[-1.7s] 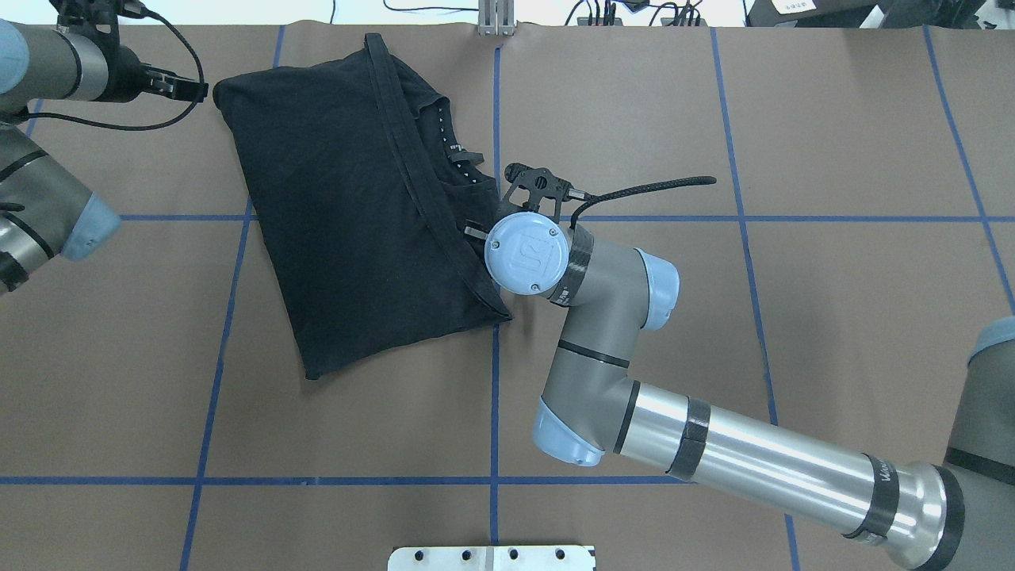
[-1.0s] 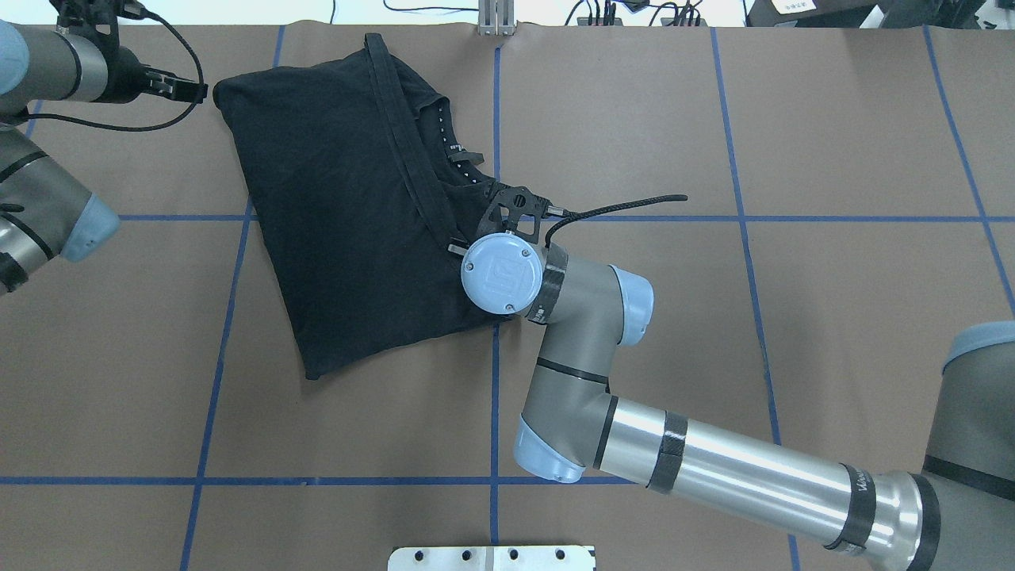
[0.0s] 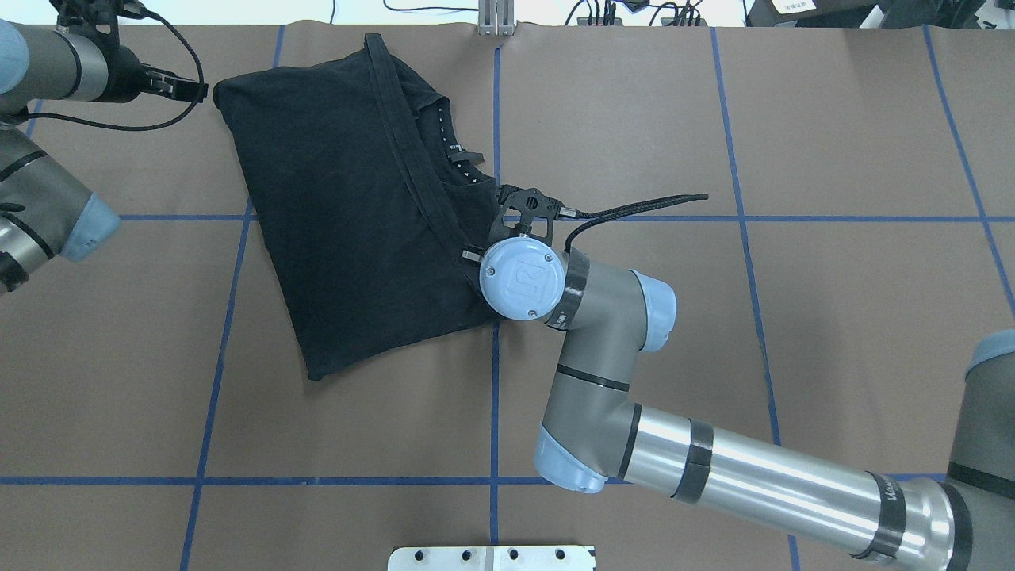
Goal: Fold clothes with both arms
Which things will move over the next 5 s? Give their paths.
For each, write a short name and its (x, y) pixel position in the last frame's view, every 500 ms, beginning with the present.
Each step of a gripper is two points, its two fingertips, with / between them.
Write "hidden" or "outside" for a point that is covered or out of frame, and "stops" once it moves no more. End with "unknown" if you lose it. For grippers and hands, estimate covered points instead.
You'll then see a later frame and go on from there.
black shirt: (365, 206) (391, 242) (411, 270) (415, 277) stops
robot's right gripper: (502, 263)/(502, 263) (528, 317)/(528, 317) (526, 376)/(527, 376) (516, 374)/(537, 377) (486, 298)/(551, 304) (454, 247)/(513, 247) (459, 251)/(513, 247) (459, 257)/(512, 252) (464, 261)/(516, 254) (484, 258)/(535, 246) (550, 258)/(603, 242)

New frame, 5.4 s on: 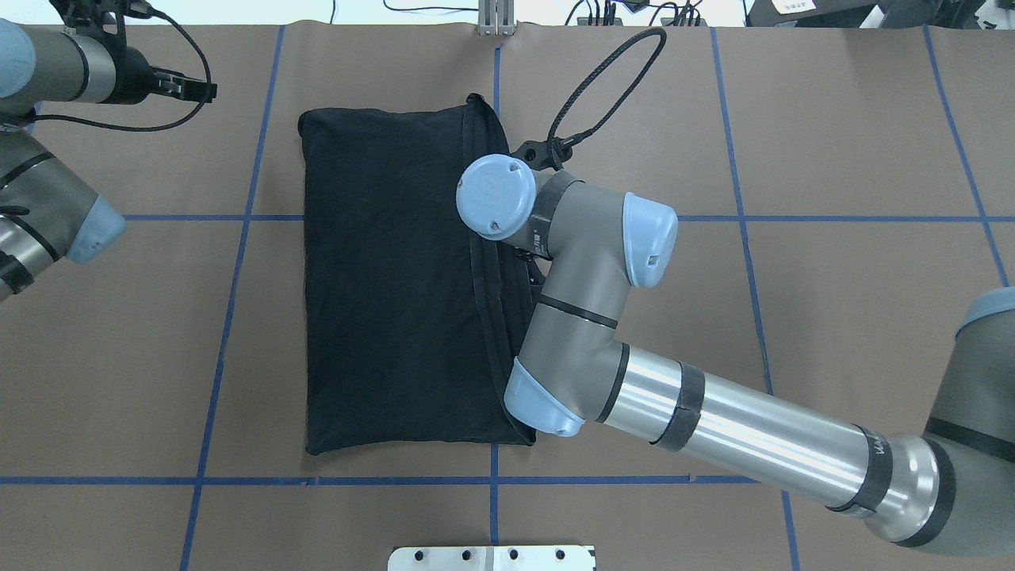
black shirt: (416, 278) (416, 278) (416, 278) (416, 278) (416, 278) (416, 278) (416, 278) (434, 290) (444, 297) stops
robot's right gripper: (560, 253)/(616, 236) (489, 282)/(548, 270) (467, 364)/(524, 349) (487, 391)/(530, 371) (497, 400)/(524, 386) (499, 406)/(522, 394) (518, 397)/(518, 397) (575, 402)/(576, 401) (554, 410)/(588, 399) (513, 326)/(570, 306) (511, 286)/(563, 264)

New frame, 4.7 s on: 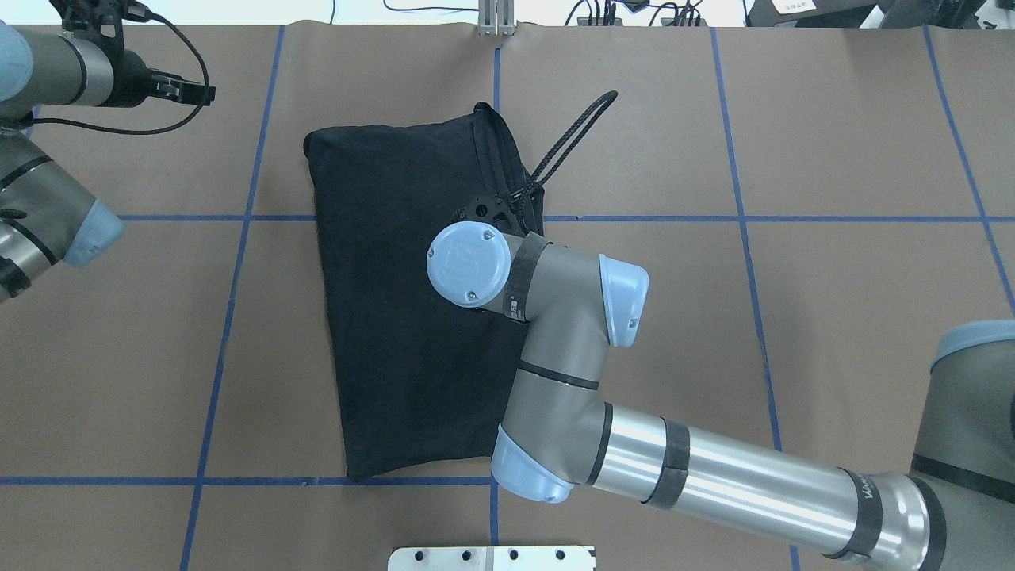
robot's left gripper: (158, 76)/(211, 93) (158, 76)/(211, 93) (159, 76)/(212, 93) (159, 77)/(212, 94) (166, 77)/(218, 93) (190, 114)/(240, 120) (240, 228)/(293, 227) (280, 352)/(335, 348) (295, 415)/(352, 413) (327, 447)/(381, 447) (342, 461)/(381, 462)
robot's right gripper: (507, 300)/(561, 279) (516, 286)/(568, 264) (541, 274)/(592, 251) (599, 227)/(650, 201) (549, 191)/(604, 169) (565, 190)/(622, 169) (629, 222)/(692, 203) (627, 249)/(692, 237) stops

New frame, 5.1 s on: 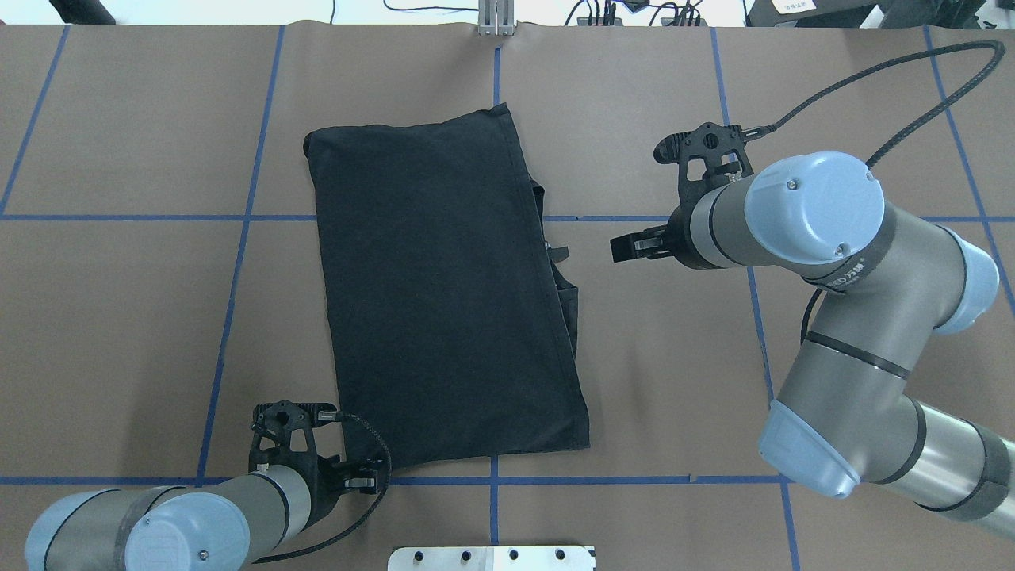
robot's left gripper: (343, 463)/(381, 464) (364, 465)/(366, 465) (357, 460)/(359, 460) (346, 461)/(347, 461) (348, 460)/(350, 461) (349, 460)/(351, 461) (350, 461)/(351, 461) (350, 461)/(351, 461) (350, 461)/(351, 461) (351, 451)/(352, 451) (356, 447)/(357, 447)
robot's right gripper: (626, 250)/(690, 238) (621, 257)/(685, 245) (593, 281)/(657, 276) (561, 317)/(624, 323) (538, 323)/(595, 335) (534, 329)/(582, 339) (534, 336)/(575, 344) (545, 339)/(557, 341) (549, 339)/(552, 339) (543, 349)/(545, 349) (549, 392)/(551, 392)

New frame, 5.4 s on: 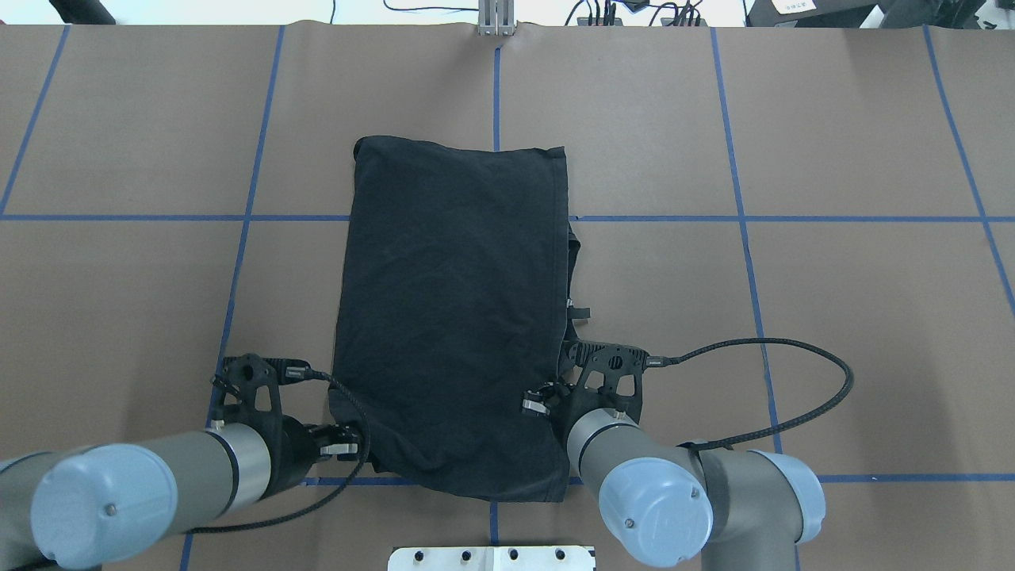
black shirt: (455, 319) (455, 287) (454, 256) (454, 229) (456, 220) (457, 210) (463, 199) (469, 192) stops
robot's left gripper: (353, 428)/(355, 428) (343, 347)/(345, 347) (337, 235)/(339, 235) (330, 156)/(332, 156) (350, 134)/(352, 134) (362, 129)/(363, 129) (360, 134)/(361, 134) (359, 131)/(362, 132) (294, 112)/(342, 123) (248, 108)/(301, 125) (247, 107)/(300, 124)
robot's right gripper: (552, 382)/(555, 383) (557, 341)/(560, 341) (550, 294)/(553, 294) (548, 241)/(551, 241) (545, 188)/(548, 189) (541, 161)/(544, 162) (547, 149)/(549, 150) (545, 141)/(560, 144) (499, 121)/(553, 132) (467, 182)/(511, 190) (478, 223)/(480, 223)

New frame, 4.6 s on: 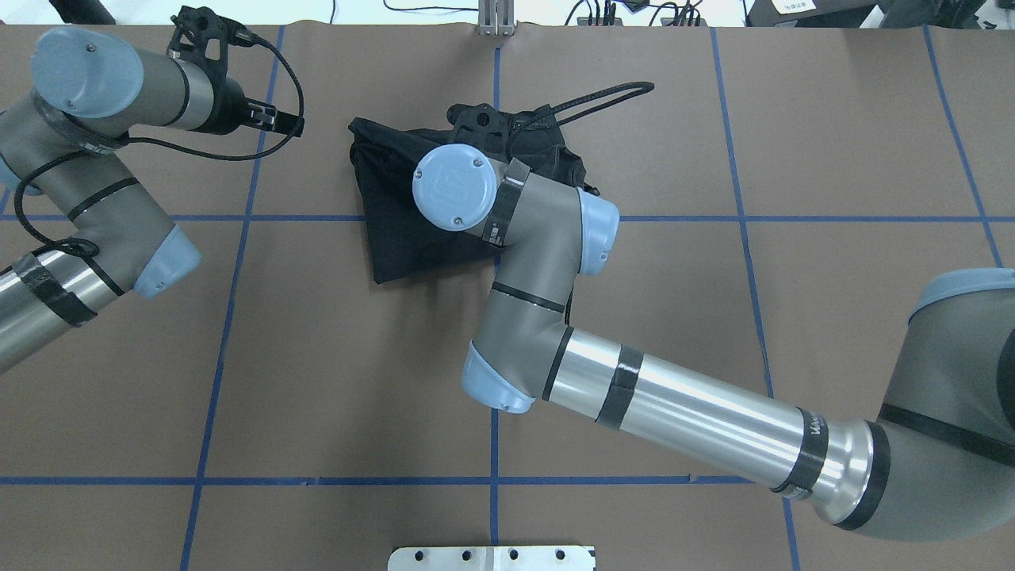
black shirt: (469, 192) (469, 192) (469, 192) (469, 192) (469, 192) (469, 192) (469, 192) (469, 192) (469, 190) (484, 178) (485, 176)
robot's left gripper: (247, 108)/(300, 125) (247, 107)/(300, 124) (247, 106)/(300, 123) (236, 107)/(290, 125) (233, 109)/(287, 126) (231, 111)/(285, 128) (230, 111)/(284, 128) (230, 111)/(283, 129) (229, 111)/(283, 128) (227, 110)/(281, 128) (211, 118)/(266, 136)
robot's right gripper: (466, 190)/(504, 197) (481, 223)/(482, 223) (510, 181)/(510, 181) (519, 122)/(519, 122) (490, 125)/(498, 125) (473, 191)/(512, 162) (491, 212)/(526, 174) (493, 216)/(524, 182) (517, 174)/(523, 168) (546, 121)/(548, 119) (519, 93)/(543, 79)

